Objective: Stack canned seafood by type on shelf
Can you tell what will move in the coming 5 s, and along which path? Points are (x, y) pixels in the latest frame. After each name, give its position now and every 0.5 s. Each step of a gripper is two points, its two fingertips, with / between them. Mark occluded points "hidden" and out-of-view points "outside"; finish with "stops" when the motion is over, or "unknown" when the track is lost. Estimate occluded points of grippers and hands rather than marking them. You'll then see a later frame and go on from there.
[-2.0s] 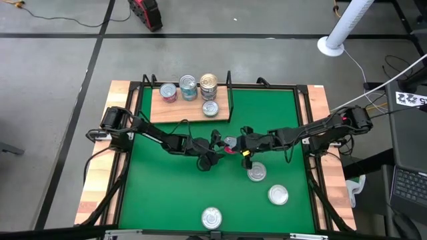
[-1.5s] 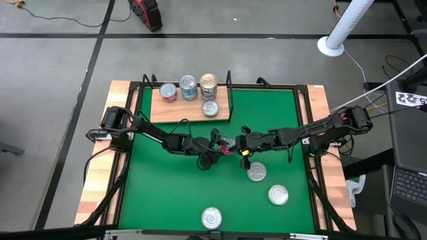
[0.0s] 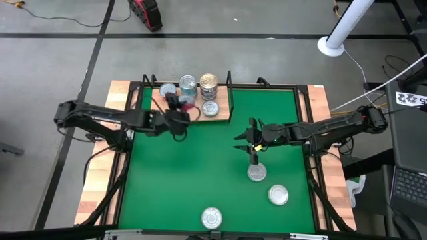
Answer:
pink-labeled can: (187, 102) (172, 91) (168, 89) stops
robot's left gripper: (187, 102)/(188, 108) (167, 88)/(169, 94) (169, 86)/(170, 92) (168, 86)/(169, 92) (169, 85)/(171, 94) (172, 87)/(173, 96) (174, 85)/(175, 94) (181, 91)/(182, 101) (191, 112)/(193, 123) (203, 160)/(202, 172) (205, 198)/(199, 208)

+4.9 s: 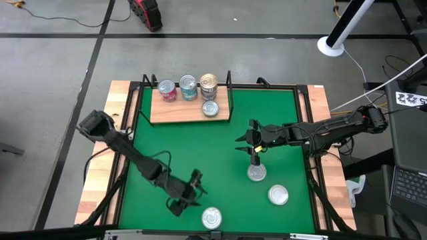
flat silver can: (211, 218) (211, 218) (211, 218) (211, 218) (211, 218) (211, 218) (211, 218) (211, 218) (216, 208) (221, 196) (224, 187)
robot's left gripper: (207, 194)/(201, 204) (204, 202)/(195, 207) (209, 204)/(201, 208) (208, 211)/(199, 216) (211, 214)/(202, 220) (212, 212)/(204, 219) (206, 213)/(198, 219) (206, 212)/(198, 216) (207, 211)/(201, 214) (214, 198)/(211, 201) (220, 183)/(219, 186)

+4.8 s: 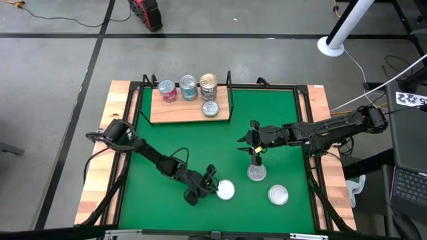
flat silver can: (225, 189) (223, 183) (221, 177) (221, 172) (220, 168) (219, 163) (218, 160) (216, 157) stops
robot's left gripper: (218, 190)/(216, 192) (223, 175)/(222, 177) (219, 178)/(218, 180) (218, 178)/(217, 179) (219, 174)/(219, 176) (219, 173)/(219, 175) (218, 175)/(218, 175) (211, 162)/(211, 162) (212, 148)/(212, 148) (216, 148)/(216, 148) (218, 152)/(218, 152)
robot's right gripper: (237, 149)/(237, 142) (238, 154)/(237, 147) (238, 158)/(237, 151) (238, 163)/(237, 157) (236, 164)/(234, 158) (235, 163)/(232, 153) (234, 162)/(227, 151) (228, 156)/(221, 147) (223, 153)/(216, 147) (221, 155)/(216, 147) (221, 159)/(216, 148)

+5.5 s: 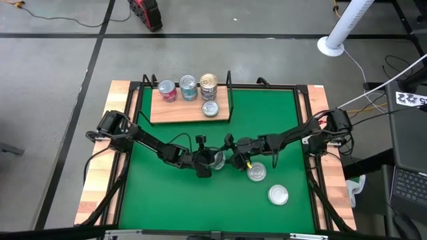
flat silver can: (216, 159) (215, 160) (214, 161) (213, 161) (213, 161) (213, 161) (213, 161) (214, 158) (214, 155) (215, 151) (218, 147)
robot's left gripper: (217, 152)/(217, 152) (217, 152)/(217, 152) (220, 157)/(220, 157) (219, 161)/(219, 161) (213, 170)/(213, 170) (213, 168)/(213, 171) (211, 165)/(210, 171) (211, 164)/(211, 165) (213, 161)/(213, 161) (218, 157)/(218, 157) (220, 155)/(220, 155)

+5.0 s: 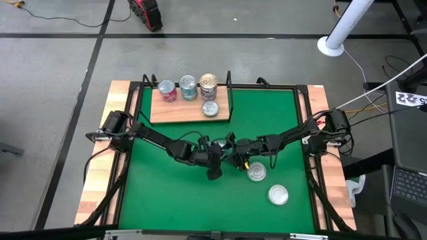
flat silver can: (218, 147) (219, 145) (219, 145) (217, 145) (215, 145) (215, 146) (215, 146) (215, 146) (214, 144) (212, 129) (209, 109)
robot's left gripper: (220, 155)/(220, 155) (223, 155)/(223, 155) (224, 155)/(224, 155) (222, 151)/(222, 155) (212, 146)/(212, 155) (212, 142)/(211, 152) (211, 143)/(211, 152) (211, 143)/(211, 153) (211, 144)/(211, 150) (211, 130)/(211, 135) (207, 106)/(208, 111)
robot's right gripper: (223, 157)/(220, 149) (224, 155)/(221, 147) (224, 154)/(221, 147) (223, 152)/(221, 147) (215, 151)/(214, 145) (217, 152)/(216, 146) (216, 152)/(216, 146) (213, 151)/(213, 144) (213, 152)/(213, 143) (225, 148)/(225, 136) (232, 155)/(231, 142)

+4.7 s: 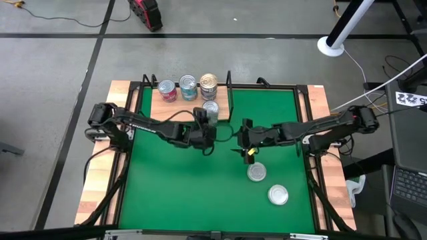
flat silver can: (211, 118) (208, 103) stops
robot's left gripper: (210, 118)/(210, 124) (208, 104)/(209, 110) (210, 104)/(210, 110) (213, 104)/(212, 113) (214, 105)/(211, 114) (214, 105)/(210, 113) (213, 106)/(208, 115) (208, 106)/(205, 115) (209, 115)/(208, 125) (214, 141)/(215, 152) (216, 144)/(216, 156)
robot's right gripper: (231, 149)/(231, 136) (232, 155)/(231, 142) (232, 155)/(231, 142) (233, 155)/(231, 142) (233, 155)/(232, 142) (233, 155)/(232, 142) (233, 155)/(232, 142) (236, 156)/(234, 143) (245, 158)/(243, 145) (252, 167)/(250, 156) (265, 183)/(261, 171)

